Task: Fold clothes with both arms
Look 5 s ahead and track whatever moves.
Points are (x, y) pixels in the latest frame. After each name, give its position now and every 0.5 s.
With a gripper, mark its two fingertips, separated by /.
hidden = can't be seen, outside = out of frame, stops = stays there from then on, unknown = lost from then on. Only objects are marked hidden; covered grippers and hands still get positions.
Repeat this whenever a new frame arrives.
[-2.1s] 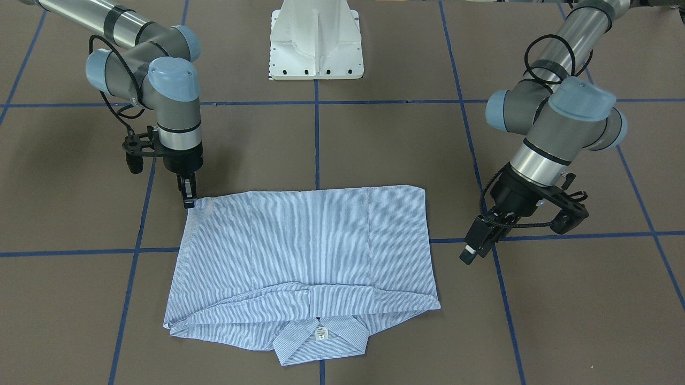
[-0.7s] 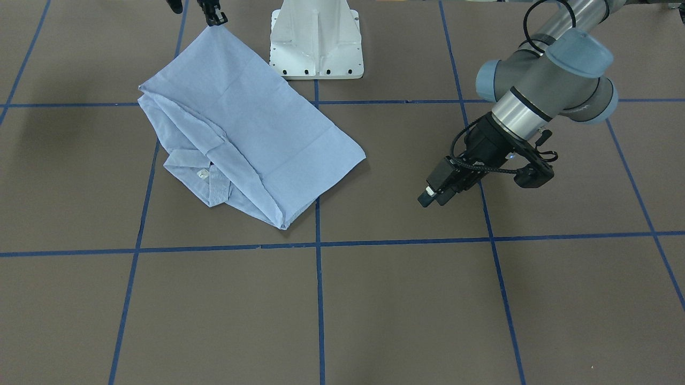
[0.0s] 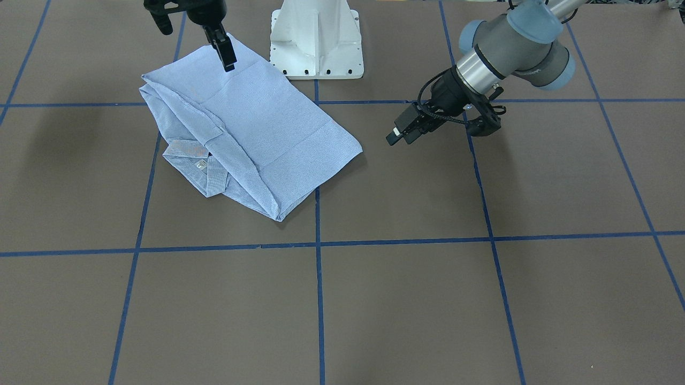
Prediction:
light blue striped shirt: (245, 132) (245, 132) (245, 132) (245, 132) (248, 132) (261, 143) (295, 178) (314, 200) (323, 212) (332, 223) (336, 229)
robot's left gripper: (405, 143)/(389, 144) (378, 135)/(361, 138) (360, 136)/(344, 140) (357, 140)/(342, 145) (358, 145)/(347, 148) (366, 157)/(366, 157) (396, 210)/(396, 210) (415, 294)/(415, 295) (432, 319)/(424, 321) (486, 278)/(464, 280) (514, 237)/(494, 237)
robot's right gripper: (229, 69)/(214, 43) (194, 138)/(173, 112) (176, 176)/(156, 148) (169, 188)/(150, 159) (166, 191)/(148, 161) (164, 193)/(145, 163) (163, 194)/(144, 164) (173, 194)/(153, 165) (216, 190)/(195, 166) (271, 171)/(243, 155) (296, 152)/(261, 146)

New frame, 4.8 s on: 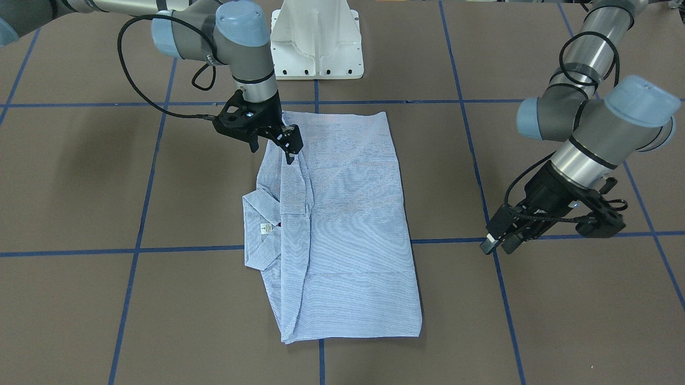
robot's left gripper: (504, 252)/(484, 252) (517, 231)/(498, 230) (520, 228)/(501, 227) (520, 227)/(501, 226) (519, 226)/(500, 225) (518, 225)/(500, 224) (517, 223)/(498, 222) (516, 222)/(497, 220) (517, 222)/(498, 220) (519, 222)/(500, 220) (522, 223)/(504, 221)
robot's right gripper: (290, 162)/(257, 151) (300, 140)/(264, 139) (295, 132)/(262, 137) (296, 133)/(264, 140) (290, 135)/(258, 142) (269, 135)/(237, 142) (249, 126)/(215, 131) (269, 136)/(235, 142) (278, 156)/(245, 162) (249, 170)/(213, 175) (232, 172)/(194, 178)

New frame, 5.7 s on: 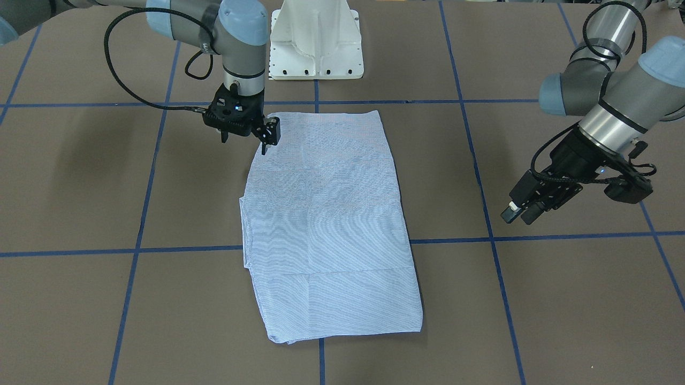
robot's left gripper: (524, 222)/(505, 220) (524, 222)/(506, 221) (525, 222)/(506, 221) (525, 222)/(506, 221) (526, 222)/(507, 220) (526, 221)/(507, 218) (527, 220)/(508, 217) (529, 218)/(510, 216) (491, 183)/(474, 182) (418, 148)/(403, 152) (385, 123)/(372, 130)
robot's right gripper: (262, 153)/(226, 143) (279, 140)/(254, 122) (274, 138)/(261, 118) (275, 135)/(264, 116) (276, 134)/(265, 116) (274, 135)/(267, 123) (272, 131)/(271, 129) (275, 128)/(274, 128) (271, 126)/(270, 125) stops

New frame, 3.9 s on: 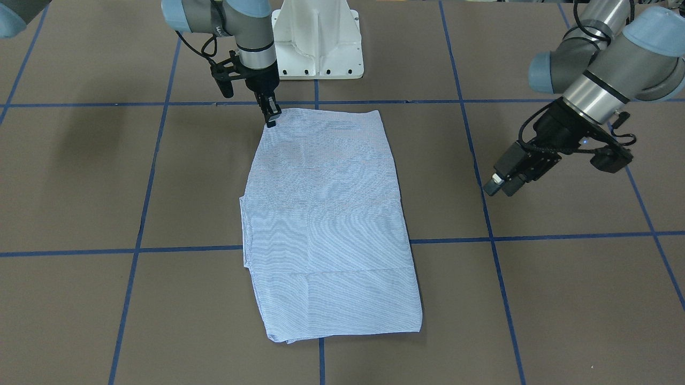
light blue striped shirt: (332, 227) (332, 227) (332, 227) (332, 227) (332, 226) (330, 217) (331, 209) (335, 203) (341, 214) (348, 230) (348, 238)
robot's left gripper: (502, 193)/(485, 192) (427, 154)/(413, 157) (388, 126)/(374, 132) (381, 117)/(368, 123) (377, 116)/(367, 121) (370, 114)/(370, 114) (374, 70)/(374, 70) (386, 99)/(386, 99) (405, 160)/(404, 161) (416, 212)/(416, 212) (424, 263)/(424, 263)
robot's right gripper: (271, 126)/(271, 126) (269, 126)/(269, 126) (269, 126)/(269, 126) (269, 126)/(269, 125) (269, 126)/(268, 125) (269, 125)/(268, 124) (262, 96)/(262, 96) (263, 127)/(262, 126) (282, 191)/(281, 190) (294, 236)/(293, 235) (290, 266)/(289, 264)

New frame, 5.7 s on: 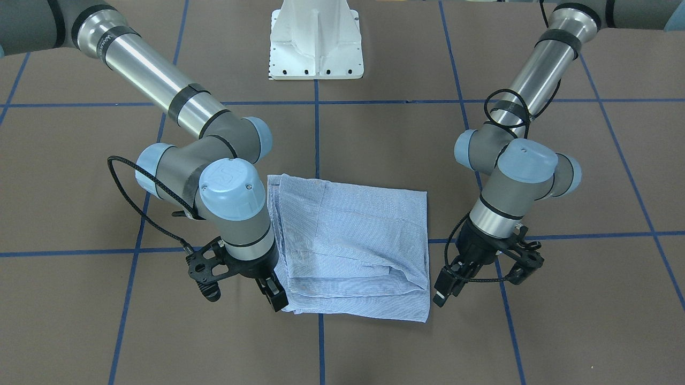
robot's left gripper: (450, 293)/(436, 302) (483, 281)/(464, 284) (547, 263)/(525, 257) (654, 249)/(625, 239) outside outside outside outside outside stops
robot's right gripper: (277, 302)/(261, 277) (241, 312)/(215, 283) (145, 304)/(109, 283) (14, 275)/outside outside outside outside outside outside outside outside

